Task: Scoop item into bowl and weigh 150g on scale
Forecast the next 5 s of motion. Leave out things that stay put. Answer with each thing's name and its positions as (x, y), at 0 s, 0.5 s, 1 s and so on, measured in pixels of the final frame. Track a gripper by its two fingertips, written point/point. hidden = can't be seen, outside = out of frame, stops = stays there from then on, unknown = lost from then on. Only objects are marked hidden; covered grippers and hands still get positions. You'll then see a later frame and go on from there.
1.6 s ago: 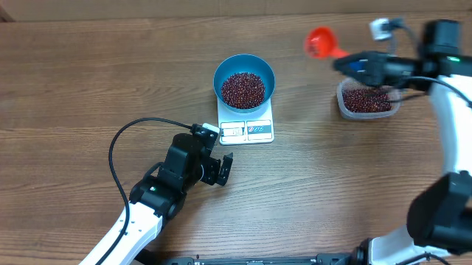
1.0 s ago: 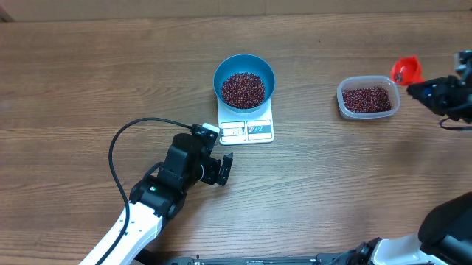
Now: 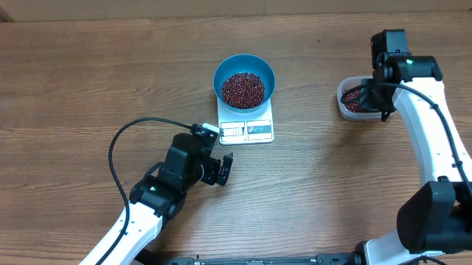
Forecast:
robot's right gripper: (381, 104)/(381, 104) (373, 102)/(373, 102) (352, 96)/(366, 115) (354, 106)/(372, 133) (380, 103)/(409, 128) (381, 150)/(419, 171) (390, 146)/(433, 165) (368, 131)/(412, 135) (348, 139)/(389, 137) (339, 147)/(379, 143) (334, 149)/(372, 145)

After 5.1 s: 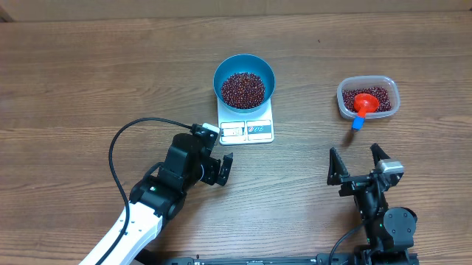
robot's left gripper: (198, 143)/(230, 156) (198, 143)/(230, 156) (198, 143)/(230, 156) (197, 143)/(230, 156) (195, 148)/(227, 161) (169, 134)/(206, 141) (125, 136)/(166, 136) (119, 146)/(162, 148) (125, 153)/(166, 157) stops

